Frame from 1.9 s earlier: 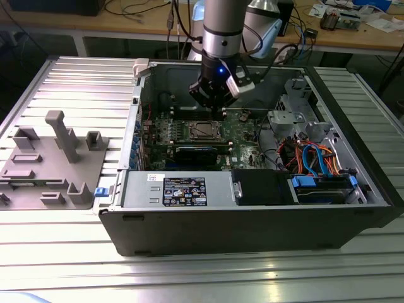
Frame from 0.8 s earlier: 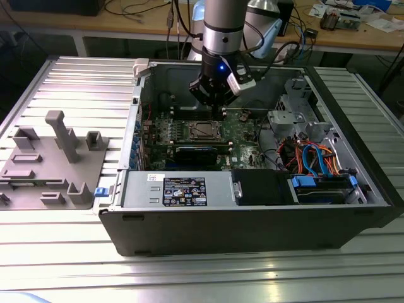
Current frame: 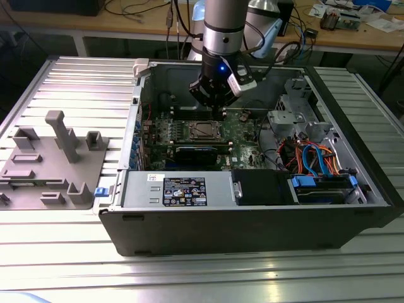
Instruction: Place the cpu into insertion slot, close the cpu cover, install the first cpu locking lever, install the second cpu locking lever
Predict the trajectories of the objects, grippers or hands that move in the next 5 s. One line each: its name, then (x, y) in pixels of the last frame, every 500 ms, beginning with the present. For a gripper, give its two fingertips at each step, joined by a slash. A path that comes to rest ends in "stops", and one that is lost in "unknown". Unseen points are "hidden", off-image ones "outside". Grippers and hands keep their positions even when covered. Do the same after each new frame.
gripper: (214, 117)/(214, 117) (215, 120)/(214, 120) (215, 121)/(215, 121) (215, 123)/(214, 123) (215, 126)/(214, 126) (215, 126)/(214, 126) (215, 126)/(214, 126) (214, 126)/(214, 126) (213, 127)/(213, 127) (212, 130)/(212, 130) (210, 132)/(210, 132)

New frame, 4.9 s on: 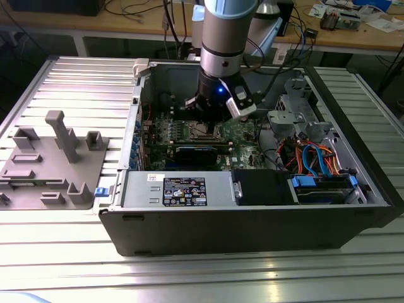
gripper: (210, 131)/(210, 131) (208, 132)/(208, 132) (203, 133)/(203, 133) (199, 134)/(199, 134) (198, 134)/(198, 134) (197, 135)/(196, 135) (195, 136)/(195, 136) (193, 138)/(193, 138) (192, 140)/(192, 140) stops

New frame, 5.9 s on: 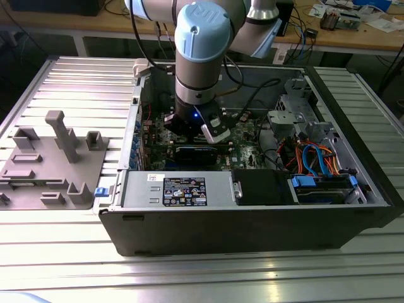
gripper: (190, 140)/(190, 140) (190, 141)/(190, 141) (189, 140)/(189, 140) (189, 140)/(189, 140) (189, 139)/(189, 139) (189, 139)/(189, 139) (189, 138)/(188, 138) (188, 137)/(188, 137) (186, 137)/(186, 137) (186, 137)/(186, 137) (186, 133)/(186, 133)

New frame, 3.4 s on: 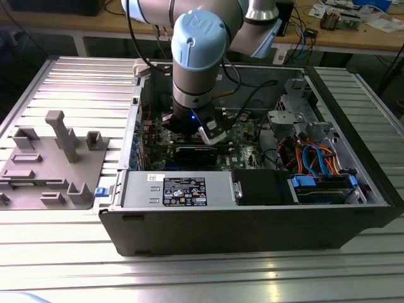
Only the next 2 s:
gripper: (188, 138)/(188, 138) (187, 137)/(186, 137) (186, 137)/(186, 137) (186, 134)/(186, 134) (186, 129)/(186, 129)

